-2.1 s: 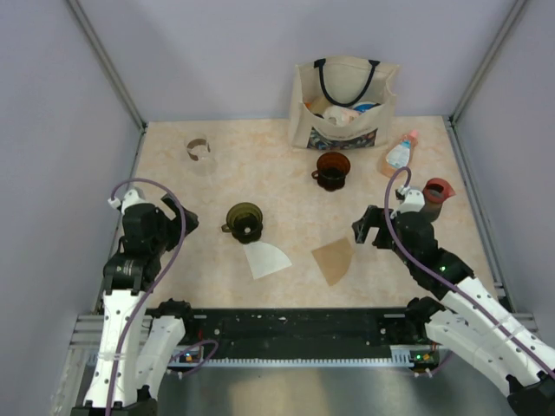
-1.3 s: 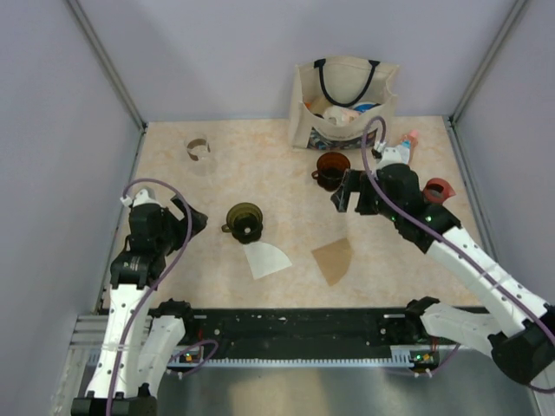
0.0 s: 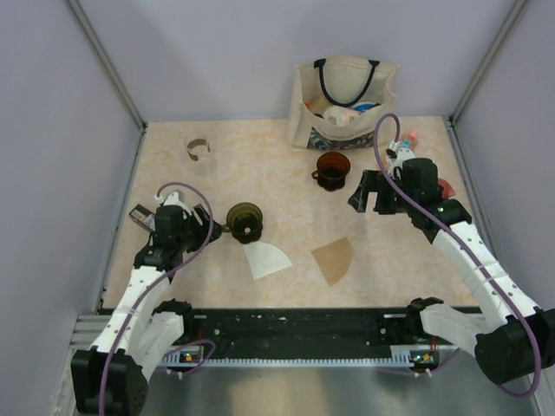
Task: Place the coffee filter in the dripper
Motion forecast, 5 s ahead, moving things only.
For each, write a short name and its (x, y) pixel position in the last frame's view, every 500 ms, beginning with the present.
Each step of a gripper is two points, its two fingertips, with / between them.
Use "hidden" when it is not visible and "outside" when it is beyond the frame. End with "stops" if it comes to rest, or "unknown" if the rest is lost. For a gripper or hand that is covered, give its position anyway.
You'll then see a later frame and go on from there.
olive green coffee dripper: (244, 222) (244, 222) (245, 221) (247, 220) (226, 188) (186, 123) (190, 127) (192, 130) stops
robot's left gripper: (205, 236)/(221, 227) (210, 224)/(226, 218) (220, 218)/(234, 214) (231, 216)/(234, 215) (217, 181)/(218, 181) (167, 118)/(167, 118) (175, 130)/(175, 130) (177, 133)/(177, 133) (178, 133)/(178, 133) (175, 139)/(179, 134) (165, 144)/(182, 123)

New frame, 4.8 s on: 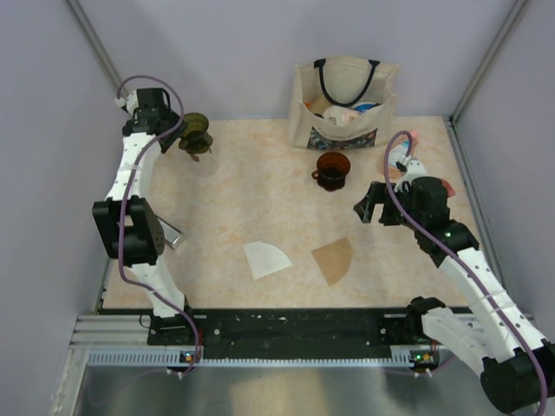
robot's left gripper: (169, 144)/(181, 129) (160, 136)/(181, 114) (165, 163)/(195, 149) (190, 114)/(222, 117) (182, 116)/(211, 122) (176, 115)/(205, 121) (186, 118)/(217, 120) (213, 219)/(238, 208) (240, 274)/(253, 266) (249, 276)/(254, 273) (253, 271)/(255, 269)
robot's right gripper: (355, 206)/(383, 206) (356, 206)/(384, 205) (352, 209)/(379, 206) (353, 210)/(380, 207) (355, 210)/(382, 207) (356, 209)/(384, 207) (358, 209)/(387, 207) (339, 218)/(363, 216) (285, 243)/(306, 241) (266, 247)/(284, 247) (261, 256)/(277, 255)

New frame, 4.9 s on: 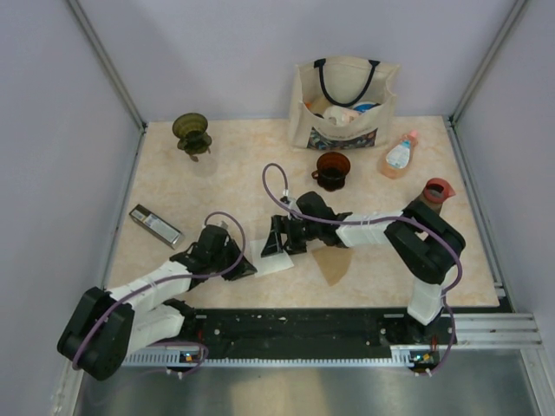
white paper coffee filter: (269, 257) (272, 255) (270, 252) (276, 234) (277, 216) (276, 216) (275, 217) (275, 215) (276, 219) (277, 232) (279, 243)
robot's left gripper: (253, 271)/(255, 270) (255, 269)/(257, 268) (256, 267)/(259, 265) (246, 258)/(263, 247) (257, 236)/(269, 229) (264, 222)/(273, 214) (269, 219)/(274, 214) (270, 217)/(274, 215) (277, 216)/(277, 216) (272, 226)/(272, 226) (271, 243)/(271, 243)
robot's right gripper: (261, 255)/(277, 255) (262, 259)/(275, 257) (268, 262)/(269, 261) (280, 241)/(280, 241) (287, 218)/(287, 218) (287, 219)/(288, 219) (286, 222)/(286, 222) (285, 224)/(285, 224) (284, 229)/(284, 228) (285, 245)/(301, 218) (287, 259)/(303, 230)

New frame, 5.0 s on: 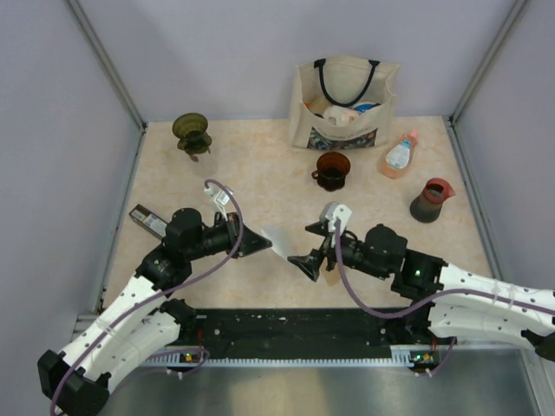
white paper coffee filter: (279, 243) (282, 250) (278, 253) (281, 250) (281, 246) (286, 252) (291, 251) (291, 247) (286, 248) (280, 245) (277, 244)
robot's left gripper: (271, 242)/(271, 242) (274, 252)/(274, 252) (276, 254)/(276, 254) (277, 253)/(277, 253) (276, 247)/(276, 247) (277, 249)/(277, 249) (279, 250)/(279, 250) (281, 244)/(281, 244) (274, 246)/(274, 246) (272, 244)/(272, 244) (268, 240)/(268, 240)
robot's right gripper: (288, 257)/(304, 228) (282, 270)/(291, 247) (282, 266)/(285, 257) (283, 262)/(284, 260) (284, 263)/(288, 252) (304, 251)/(324, 237) (296, 242)/(302, 241) (290, 248)/(291, 246) (287, 245)/(296, 243) (289, 256)/(301, 246) (292, 267)/(306, 242)

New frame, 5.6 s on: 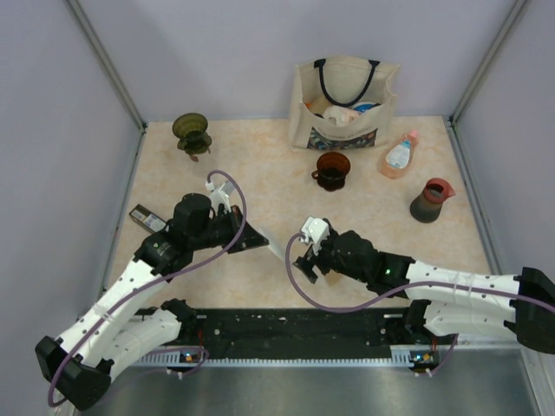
white paper coffee filter: (274, 244) (275, 245) (274, 245) (275, 246) (274, 242) (274, 237) (274, 232) (270, 227) (272, 230) stops
robot's left gripper: (268, 241)/(268, 241) (268, 241)/(268, 241) (268, 241)/(268, 241) (268, 241)/(268, 241) (270, 241)/(270, 241) (270, 239)/(270, 239) (263, 240)/(273, 232) (249, 236)/(270, 227) (248, 239)/(270, 232) (258, 237)/(273, 232) (252, 238)/(253, 237)
robot's right gripper: (294, 262)/(309, 238) (292, 263)/(306, 238) (290, 258)/(305, 233) (288, 257)/(303, 233) (279, 248)/(295, 226) (275, 242)/(286, 228) (279, 241)/(279, 240) (275, 236)/(275, 236) (281, 243)/(282, 243) (282, 240)/(282, 239) (292, 230)/(293, 230)

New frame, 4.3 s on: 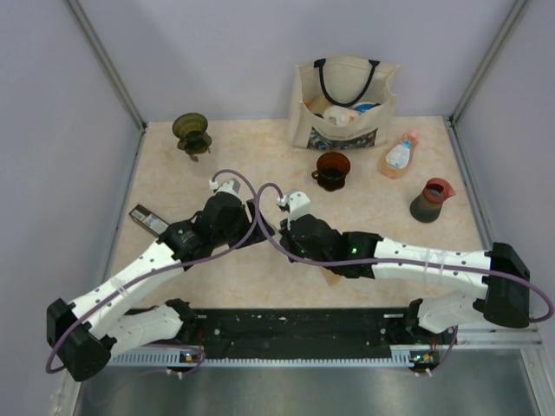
white paper coffee filter: (272, 231) (271, 232) (272, 232) (270, 215) (230, 137) (192, 101) (185, 101) (186, 120) stops
robot's left gripper: (253, 238)/(273, 232) (258, 237)/(262, 236) (252, 235)/(253, 235) (252, 228)/(252, 228) (211, 138)/(211, 138) (176, 123)/(176, 123) (173, 117)/(173, 117) (167, 130)/(182, 117) (150, 102)/(175, 85) (176, 106)/(179, 104) (185, 122)/(187, 121)
robot's right gripper: (281, 241)/(281, 241) (287, 234)/(287, 234) (297, 228)/(298, 228) (285, 224)/(307, 215) (321, 202)/(355, 196) (327, 204)/(362, 199) (327, 207)/(361, 202) (326, 208)/(361, 202) (325, 209)/(360, 202) (323, 213)/(357, 205) (324, 214)/(358, 206)

